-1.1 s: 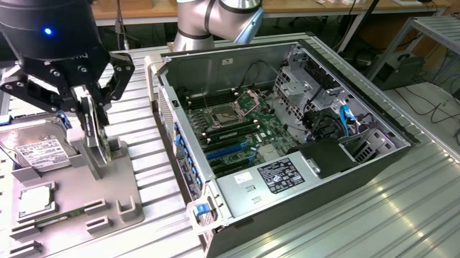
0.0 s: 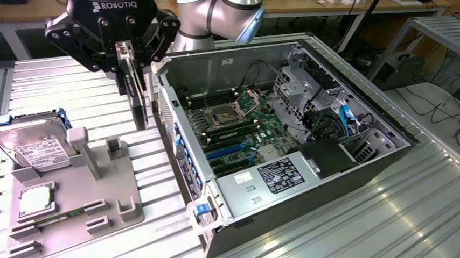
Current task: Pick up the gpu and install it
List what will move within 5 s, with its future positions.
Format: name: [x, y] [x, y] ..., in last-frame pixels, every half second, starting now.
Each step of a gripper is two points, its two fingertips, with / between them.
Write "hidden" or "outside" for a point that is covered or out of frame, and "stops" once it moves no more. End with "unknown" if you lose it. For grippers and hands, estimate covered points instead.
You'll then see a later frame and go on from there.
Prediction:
graphics card with black fan: [134, 87] [142, 86] [151, 85] [160, 84] [169, 83] [177, 82] [184, 81] [191, 80] [195, 79] [200, 79] [205, 78]
gripper: [143, 87]/[129, 90] [153, 86]/[140, 88] [161, 85]/[147, 87] [168, 83]/[155, 86] [174, 82]/[161, 85] [182, 81]/[169, 83] [187, 80]/[175, 83] [192, 79]/[180, 82] [196, 79]/[184, 81] [202, 78]/[190, 80] [206, 77]/[194, 79]

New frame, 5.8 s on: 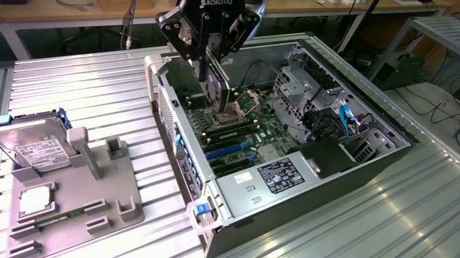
graphics card with black fan: [213, 77] [219, 76] [225, 75] [232, 74] [239, 73] [245, 72] [250, 71] [254, 70] [259, 70] [263, 69] [267, 68]
gripper: [214, 76]/[203, 78] [219, 75]/[208, 77] [225, 74]/[214, 76] [232, 73]/[221, 75] [237, 72]/[227, 74] [243, 71]/[233, 73] [248, 70]/[238, 72] [252, 69]/[243, 71] [257, 69]/[248, 71] [261, 68]/[252, 70] [265, 68]/[256, 70]

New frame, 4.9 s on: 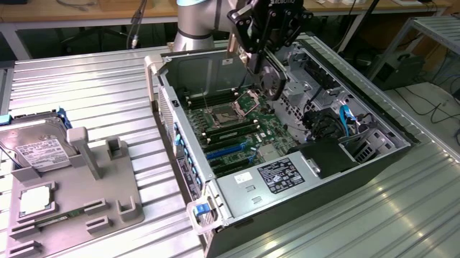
graphics card with black fan: [267, 68] [270, 68] [273, 67] [276, 67] stops
gripper: [264, 68]/[255, 70] [268, 67]/[259, 69] [271, 67]/[262, 69] [273, 67]/[264, 68] [276, 66]/[267, 68] stops

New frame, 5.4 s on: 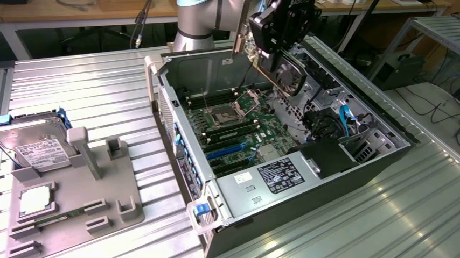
graphics card with black fan: [277, 64] [276, 63] [274, 63] [273, 62] [272, 61] [270, 60] [269, 59] [267, 59] stops

